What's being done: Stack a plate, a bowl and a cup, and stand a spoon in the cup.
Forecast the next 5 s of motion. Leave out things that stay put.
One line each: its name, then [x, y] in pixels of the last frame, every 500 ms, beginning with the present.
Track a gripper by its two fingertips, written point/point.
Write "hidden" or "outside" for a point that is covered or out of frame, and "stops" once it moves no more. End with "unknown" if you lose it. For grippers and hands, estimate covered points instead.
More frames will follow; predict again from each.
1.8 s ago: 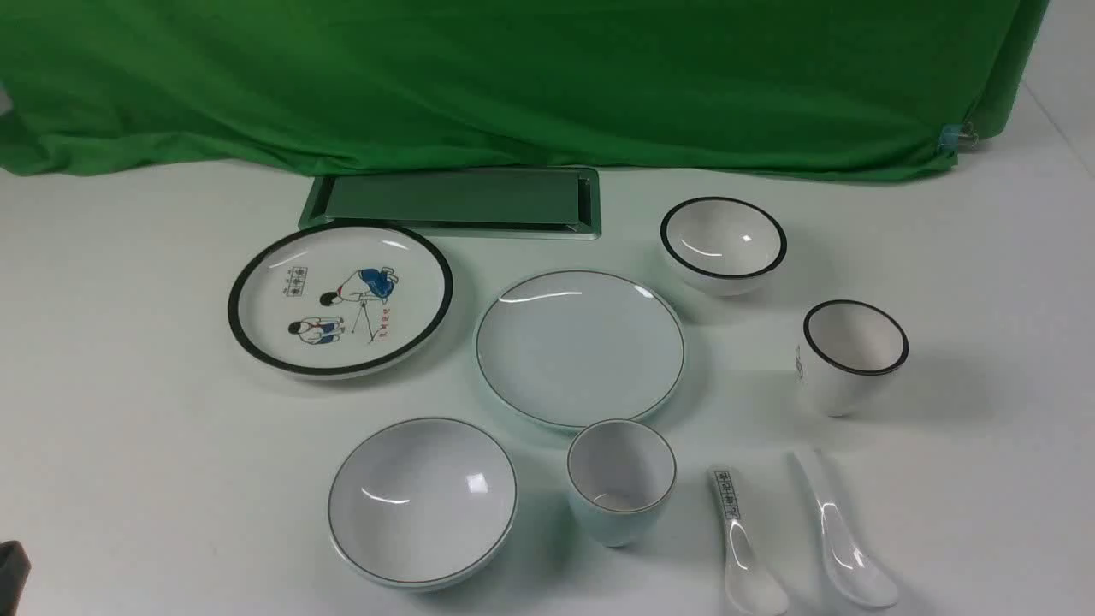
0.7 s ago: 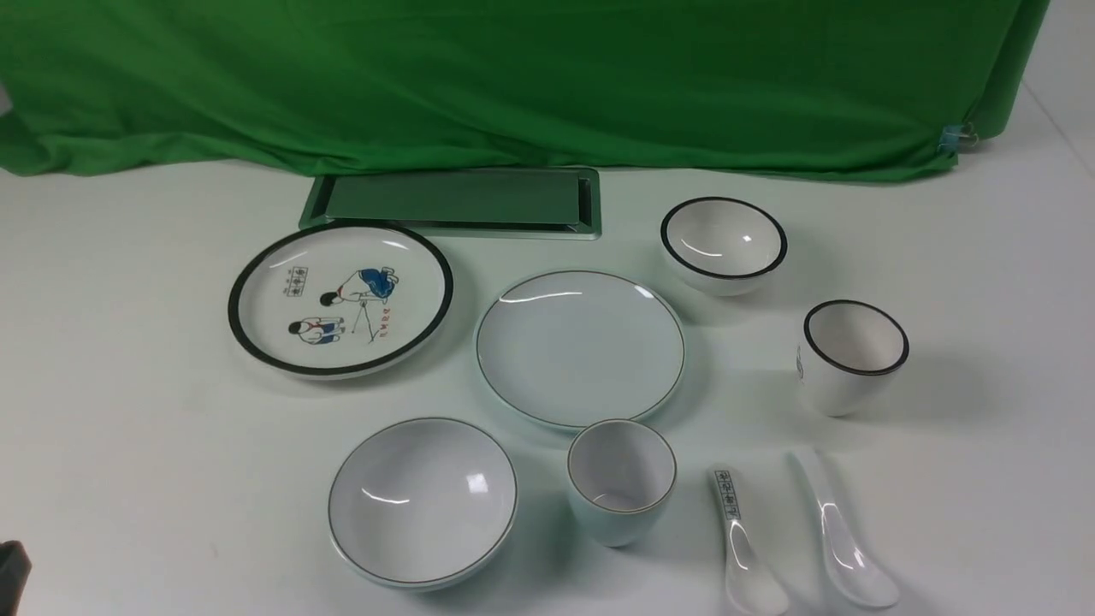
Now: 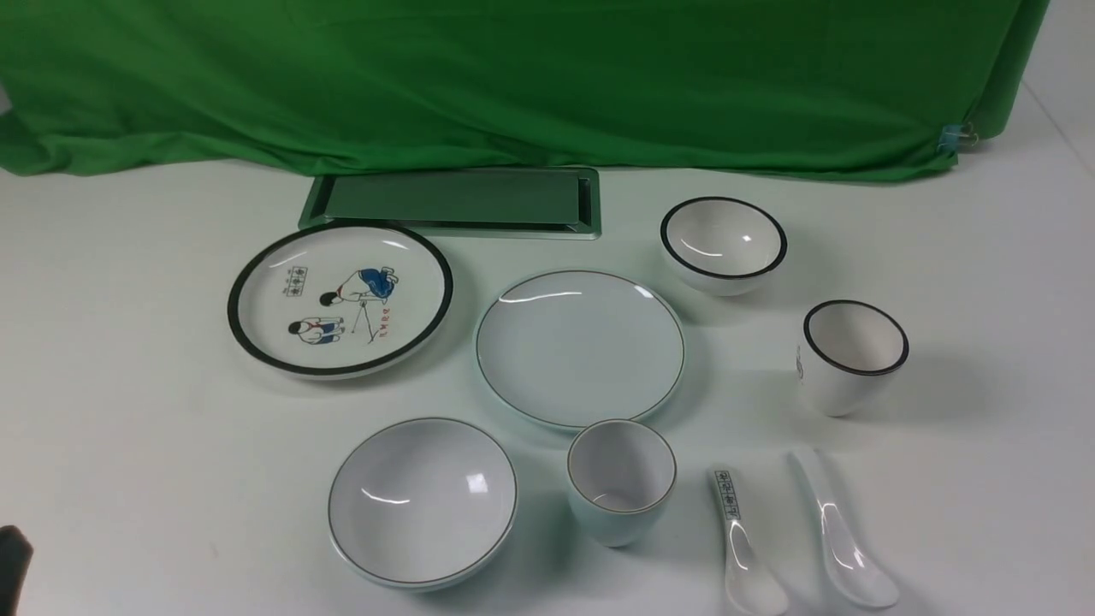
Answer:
pale blue bowl: [423, 503] [423, 503] [423, 503] [423, 503] [428, 480] [441, 423] [469, 379] [520, 357] [571, 334] [592, 325] [592, 325]
robot's left gripper: [3, 547]/[5, 547] outside outside [203, 438]/[205, 439] [315, 481]/[363, 502] [351, 476]/[365, 483] [474, 269]/[477, 270] [547, 295]/[550, 296] [501, 269]/[541, 281] [523, 344]/[577, 386] [578, 418]/[618, 450]
robot's right gripper: outside outside outside [1084, 433]/[1086, 432] [961, 515]/[962, 514] [936, 462]/[938, 461] [927, 382]/[929, 381] [927, 362]/[928, 361] [926, 356]/[927, 355] [932, 368]/[935, 366] [932, 367]/[936, 363]

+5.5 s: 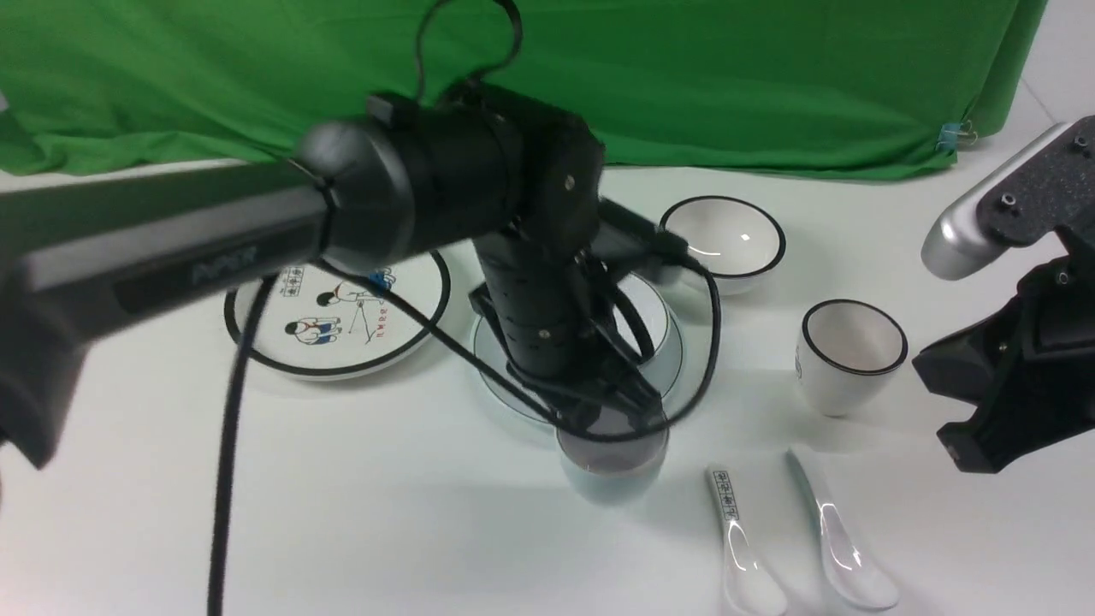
pale blue cup: [613, 447] [595, 285] [595, 305] stops
plain white spoon: [843, 536] [843, 536] [843, 536] [848, 532] [859, 522] [852, 431] [683, 165] [607, 202] [591, 237] [583, 255] [580, 262]
robot's left gripper: [582, 420]/[586, 423] [561, 241]/[565, 243] [563, 283]/[571, 286] [525, 32]/[580, 54] [409, 137]/[410, 137] [329, 283]/[329, 283] [340, 298]/[340, 298] [342, 278]/[342, 279] [333, 276]/[334, 276] [151, 445]/[152, 445] [47, 472]/[47, 473]
robot's right gripper: [930, 366]/[936, 361] [927, 356]/[933, 351] [911, 402]/[917, 397] [826, 490]/[889, 448] [768, 492]/[821, 467] [790, 401]/[810, 391] [676, 40]/[699, 35] [573, 158]/[593, 150] [570, 166]/[600, 151] [757, 84]/[758, 84] outside

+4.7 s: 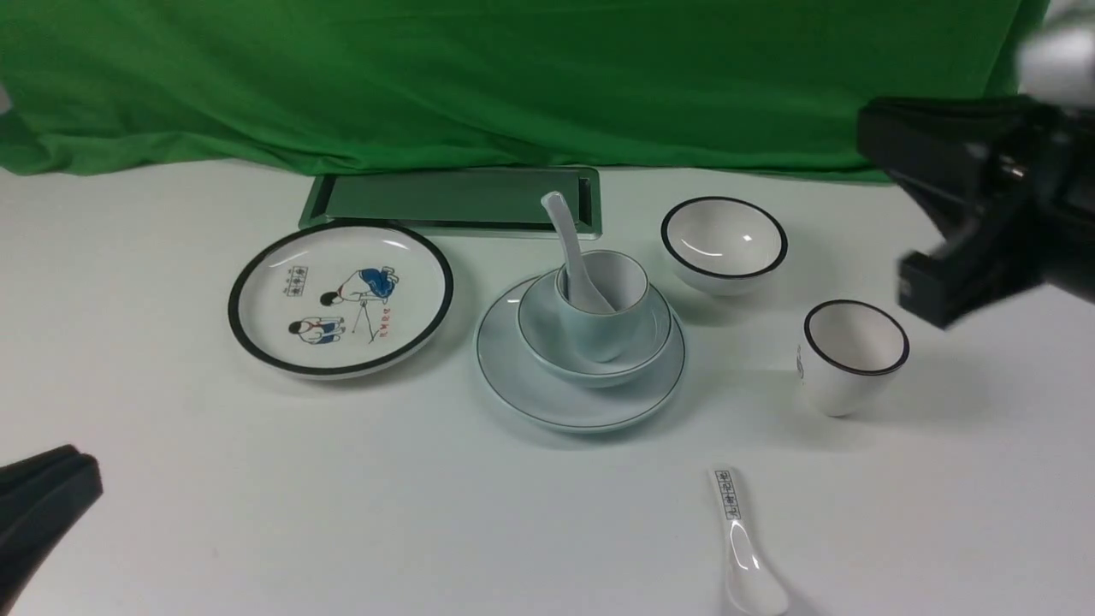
robot's left gripper: [78, 469]/[79, 470] [47, 473]/[47, 473] [47, 473]/[48, 474] [47, 473]/[48, 474] [47, 473]/[48, 474] [47, 473]/[48, 474] [47, 473]/[48, 474] [47, 473]/[48, 474] [47, 473]/[49, 474] outside/[0, 449] [19, 558]/[20, 558]
robot's right gripper: [882, 119]/[884, 118] outside outside outside outside outside outside outside outside stops

